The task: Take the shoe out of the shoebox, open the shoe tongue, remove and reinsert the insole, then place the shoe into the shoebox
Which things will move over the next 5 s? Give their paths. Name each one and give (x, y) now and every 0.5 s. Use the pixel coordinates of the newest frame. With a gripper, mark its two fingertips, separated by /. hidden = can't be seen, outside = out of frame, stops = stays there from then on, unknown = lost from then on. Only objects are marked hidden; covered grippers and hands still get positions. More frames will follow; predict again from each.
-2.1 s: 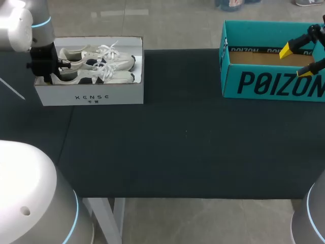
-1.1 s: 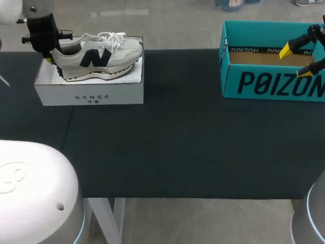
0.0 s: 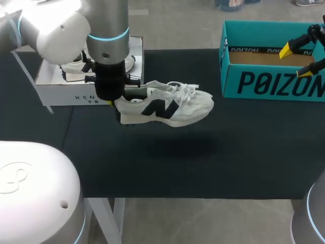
white sneaker with black N logo: (164, 104) (175, 126) (178, 129) (180, 133) stops
black insole with white logo: (164, 109) (175, 129) (178, 132) (181, 136) stops
left gripper: (113, 107)/(118, 105) (128, 128)/(133, 127) (129, 131)/(141, 129) (129, 134)/(150, 131) (121, 125)/(150, 121) (123, 116)/(151, 109) (119, 113)/(142, 97) (124, 117)/(136, 94) (138, 123)/(134, 98) (130, 128)/(127, 105) (126, 133)/(127, 110)

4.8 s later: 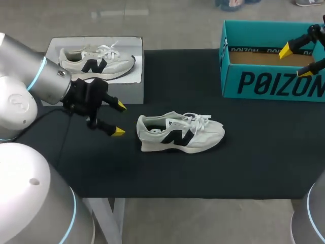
left gripper: (125, 132)/(126, 109) (127, 133)/(127, 110) (130, 135)/(130, 113) (138, 139)/(139, 118) (145, 143)/(145, 121) (150, 144)/(150, 124) (151, 144)/(151, 126) stops
right gripper: (280, 57)/(298, 76) (280, 57)/(298, 76) (280, 57)/(298, 76) (280, 57)/(298, 76) (280, 57)/(298, 76) (280, 57)/(298, 76) (280, 57)/(298, 76) (268, 55)/(288, 72) (248, 53)/(271, 66) (228, 50)/(255, 59) (204, 63)/(237, 68)

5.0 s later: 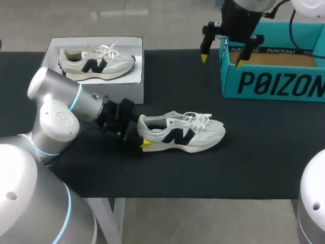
right gripper: (204, 63)/(237, 68) (182, 85)/(215, 85) (175, 88)/(207, 89) (168, 104)/(199, 103) (161, 118)/(190, 116) (161, 126)/(189, 121) (166, 127)/(192, 121) (175, 119)/(192, 116) (183, 118)/(186, 118) (195, 115)/(198, 115) (210, 120)/(213, 120)

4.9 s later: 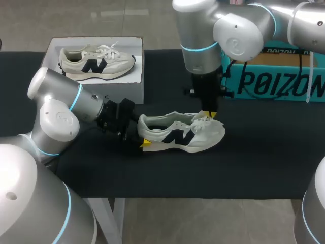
right gripper: (209, 118)/(212, 118) (212, 131)/(215, 131) (190, 114)/(208, 111) (170, 102)/(199, 95) (169, 106)/(192, 95) (167, 111)/(178, 98) (165, 107)/(168, 94) (167, 106)/(168, 95) (168, 108)/(169, 99) (169, 114)/(169, 109) (170, 119)/(170, 116)

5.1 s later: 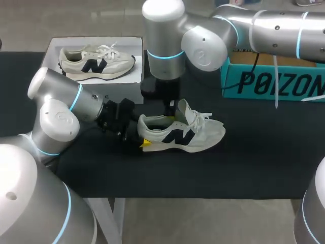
black insole with white logo: (182, 135) (182, 135) (182, 135) (182, 135) (182, 135) (182, 135) (182, 135) (182, 134) (182, 133) (183, 132) (179, 126)
right gripper: (170, 119)/(170, 116) (170, 119)/(170, 116) (170, 119)/(170, 116) (170, 119)/(170, 116) (172, 121)/(172, 118) (173, 128)/(173, 125) (173, 131)/(173, 126) (172, 131)/(172, 126) (173, 129)/(173, 125) (175, 127)/(175, 124) (173, 118)/(173, 116)

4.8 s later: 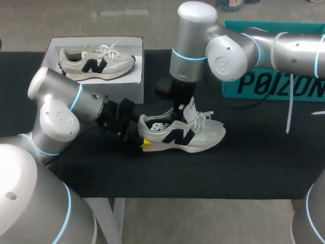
black insole with white logo: (183, 131) (174, 118) (167, 107) (164, 98) (161, 82) (158, 64) (171, 72) (182, 74) (191, 83) (204, 93) (213, 100)
right gripper: (176, 126)/(176, 123) (169, 108)/(170, 106) (165, 94)/(166, 93) (164, 86)/(165, 85) (163, 70)/(164, 69) (161, 52)/(162, 51) (174, 60)/(175, 59) (186, 63)/(187, 62) (196, 71)/(197, 71) (210, 81)/(211, 80) (220, 88)/(221, 87)

